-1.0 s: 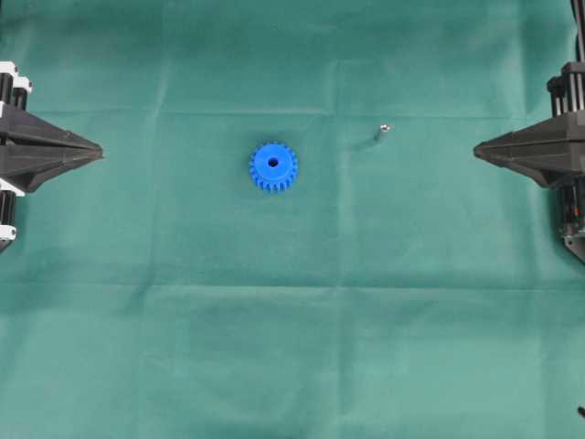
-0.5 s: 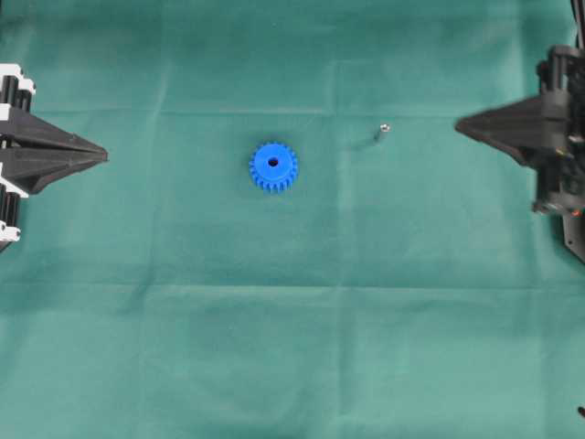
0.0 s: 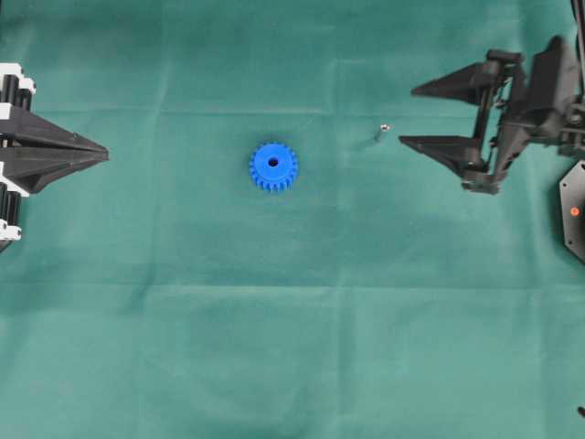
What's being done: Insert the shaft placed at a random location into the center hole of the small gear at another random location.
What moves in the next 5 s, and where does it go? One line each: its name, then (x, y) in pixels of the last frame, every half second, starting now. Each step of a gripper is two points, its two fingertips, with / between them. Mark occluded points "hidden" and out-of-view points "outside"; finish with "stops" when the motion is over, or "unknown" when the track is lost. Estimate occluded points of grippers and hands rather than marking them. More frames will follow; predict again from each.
small metal shaft: (382, 134) (382, 134) (383, 132) (383, 128) (362, 127) (329, 130) (297, 133) (275, 137) (271, 145) stops
robot's right gripper: (395, 138)/(406, 87) (375, 141)/(388, 96) (369, 137)/(380, 104) (374, 124)/(377, 117) (377, 109)/(379, 101) (360, 118)/(362, 109) (288, 132)/(290, 123) (255, 133)/(256, 125) (257, 143)/(258, 135) (256, 146)/(257, 138) (254, 139)/(255, 130)

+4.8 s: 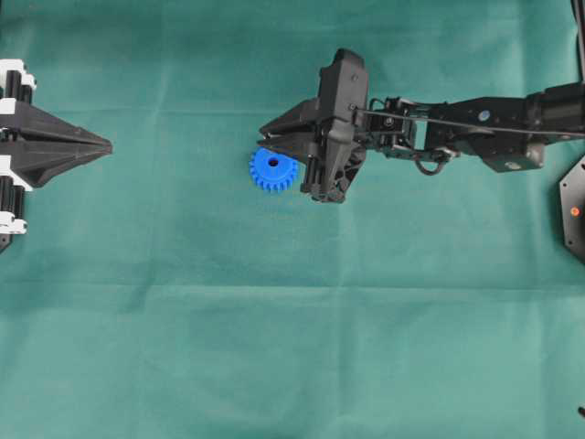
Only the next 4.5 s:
small metal shaft: (268, 143) (269, 147) (271, 155) (272, 160) (272, 163) stops
robot's right gripper: (254, 140)/(255, 132) (254, 144)/(255, 135) (255, 153)/(257, 144) (257, 159)/(259, 151) (258, 160)/(259, 152) (256, 176)/(262, 138) (253, 178)/(261, 128) (253, 166)/(262, 112) (277, 169)/(284, 115) (316, 169)/(323, 114)

